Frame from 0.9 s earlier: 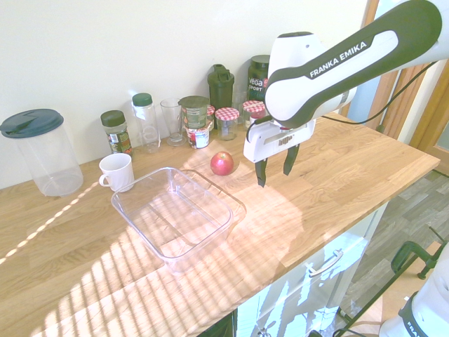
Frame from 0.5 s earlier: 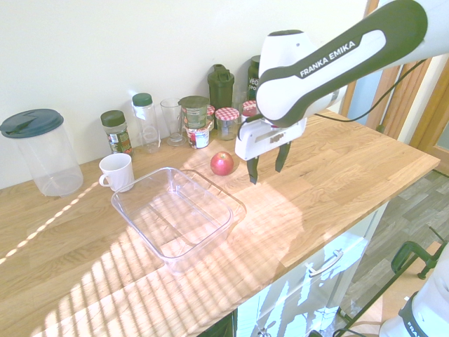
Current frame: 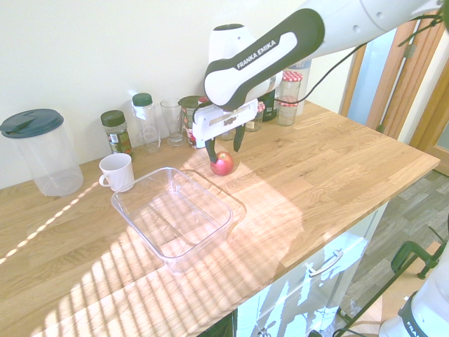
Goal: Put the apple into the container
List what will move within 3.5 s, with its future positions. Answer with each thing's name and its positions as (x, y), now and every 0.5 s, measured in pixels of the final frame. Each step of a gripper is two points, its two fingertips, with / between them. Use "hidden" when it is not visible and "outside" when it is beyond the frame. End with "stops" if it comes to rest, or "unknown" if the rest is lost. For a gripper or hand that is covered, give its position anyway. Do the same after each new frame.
red apple: (222, 164) (222, 164) (208, 160) (193, 157) (179, 154) (168, 194) (176, 209) (179, 211)
robot gripper: (214, 161)/(236, 150) (211, 167)/(233, 156) (198, 169)/(220, 155) (183, 170)/(206, 154) (169, 171)/(192, 152) (159, 212)/(181, 193) (168, 227)/(189, 208) (170, 199)/(195, 180)

